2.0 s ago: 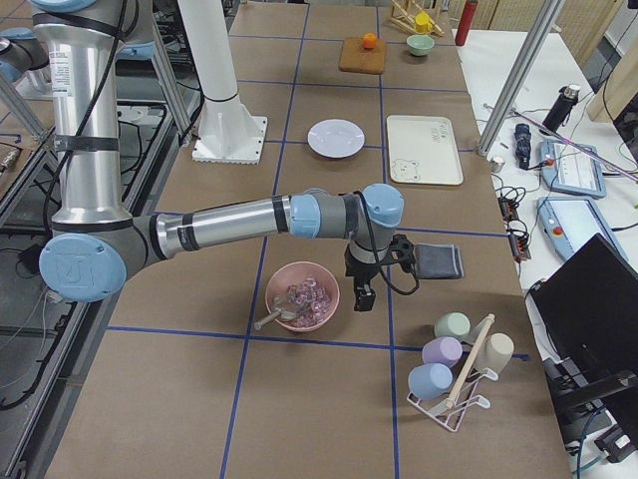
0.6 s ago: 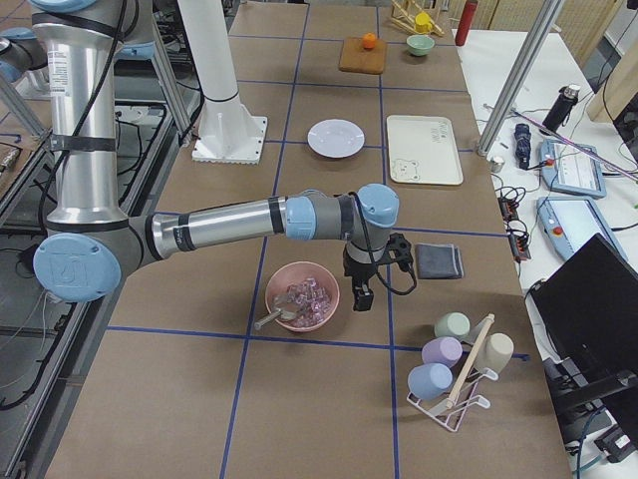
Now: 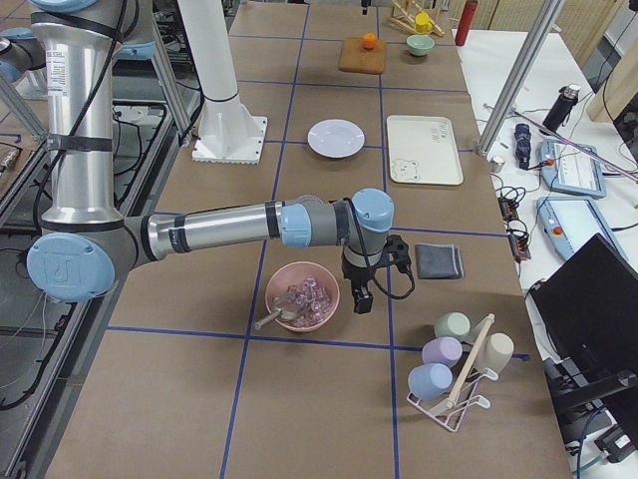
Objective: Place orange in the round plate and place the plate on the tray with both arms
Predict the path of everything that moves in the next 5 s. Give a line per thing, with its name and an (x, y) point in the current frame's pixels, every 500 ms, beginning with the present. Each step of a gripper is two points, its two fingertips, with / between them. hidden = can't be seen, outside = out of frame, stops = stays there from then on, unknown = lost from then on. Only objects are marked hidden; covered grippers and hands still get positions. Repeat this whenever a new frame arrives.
orange: (369, 41) (369, 41) (369, 41) (370, 41) (373, 43) (376, 44) (373, 55) (359, 85) (345, 114) (340, 125) (335, 135)
left gripper: (361, 313)/(365, 308) (362, 311)/(365, 306) (362, 309)/(366, 304) (363, 308)/(366, 303) (362, 308)/(365, 303) (362, 309)/(365, 304) (362, 309)/(365, 304) (363, 307)/(366, 302) (364, 305)/(367, 300) (365, 295)/(367, 290) (366, 285)/(368, 280)
right gripper: (365, 15)/(365, 11) (367, 25)/(367, 21) (369, 36)/(369, 31) (372, 43)/(371, 38) (375, 46)/(374, 40) (379, 48)/(378, 42) (377, 60)/(375, 54) (364, 90)/(361, 83) (351, 119)/(347, 112) (346, 130)/(343, 123) (342, 140)/(339, 133)

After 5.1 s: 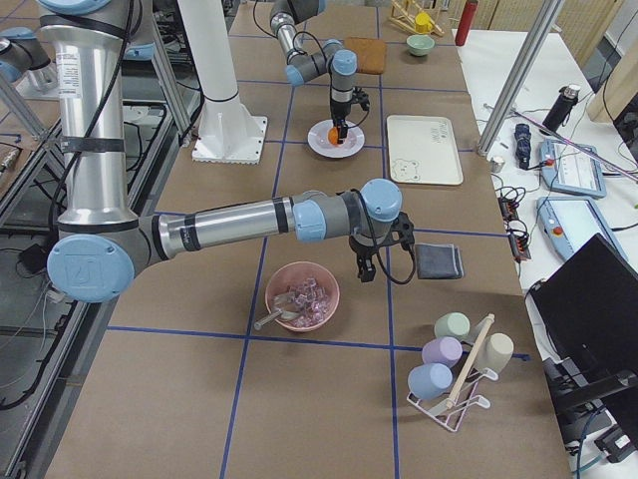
left gripper: (366, 282)/(368, 277) (375, 224)/(378, 219) (370, 203)/(373, 199) (363, 189)/(366, 185) (356, 176)/(359, 172) (349, 164)/(352, 159) (345, 153)/(346, 145) (340, 145)/(340, 134) (335, 144)/(335, 133) stops
right gripper: (341, 143)/(338, 136) (339, 143)/(337, 135) (344, 130)/(342, 123) (350, 115)/(348, 108) (358, 98)/(356, 92) (368, 79)/(366, 74) (371, 71)/(370, 66) (374, 65)/(373, 60) stops

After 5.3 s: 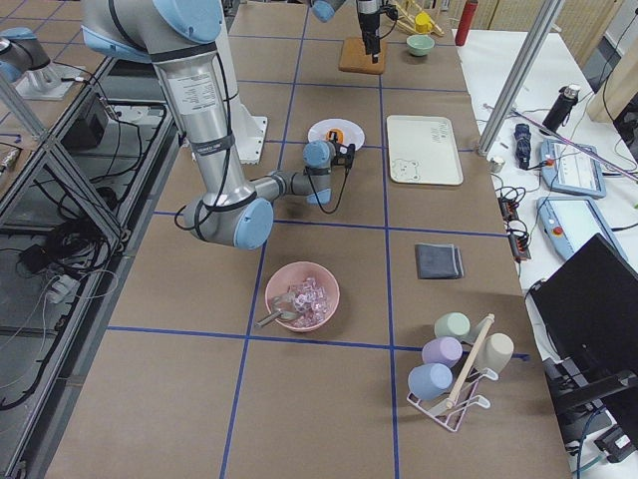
orange: (335, 137) (342, 129) (348, 121) (369, 124) (395, 131) (421, 138) (431, 141) stops
white round plate: (336, 137) (340, 130) (345, 124) (364, 126) (389, 132) (414, 138) (423, 141) stops
left gripper: (333, 139)/(333, 132) (336, 132)/(336, 125) (339, 125)/(339, 119) (356, 126)/(356, 120) (379, 131)/(379, 125) (401, 136)/(401, 130) (408, 133)/(408, 126) (404, 124)/(404, 116) (402, 130)/(403, 120) (405, 162)/(407, 155) (407, 194)/(411, 189)
right gripper: (375, 63)/(374, 58) (375, 63)/(374, 58) (375, 63)/(374, 58) (374, 62)/(373, 57) (373, 60)/(372, 55) (372, 59)/(371, 54) (372, 58)/(371, 53) (372, 58)/(371, 53) (372, 56)/(371, 51) (371, 49)/(371, 44) (371, 42)/(371, 37)

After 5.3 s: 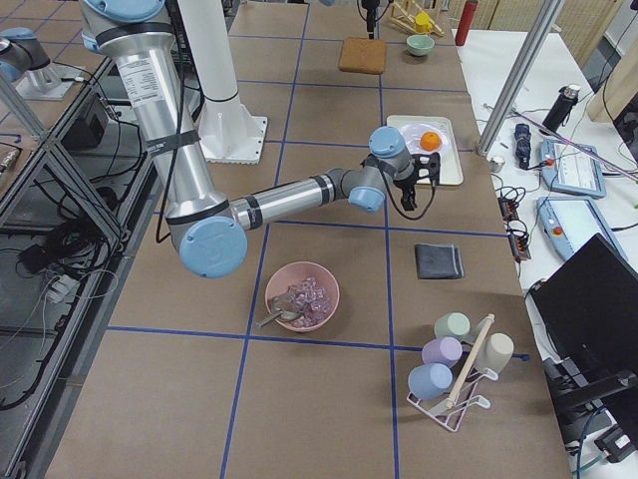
left gripper: (408, 211)/(413, 207) (412, 282)/(415, 277) (402, 300)/(405, 295) (390, 310)/(393, 305) (378, 320)/(382, 315) (378, 310)/(383, 306) (379, 301)/(384, 297) (376, 300)/(381, 296) (372, 303)/(377, 299) (370, 305)/(374, 301) (368, 307)/(373, 302)
right gripper: (371, 39)/(371, 34) (371, 20)/(370, 16) (366, 16)/(366, 12) (361, 13)/(361, 9) (356, 11)/(356, 7) outside outside outside outside outside outside

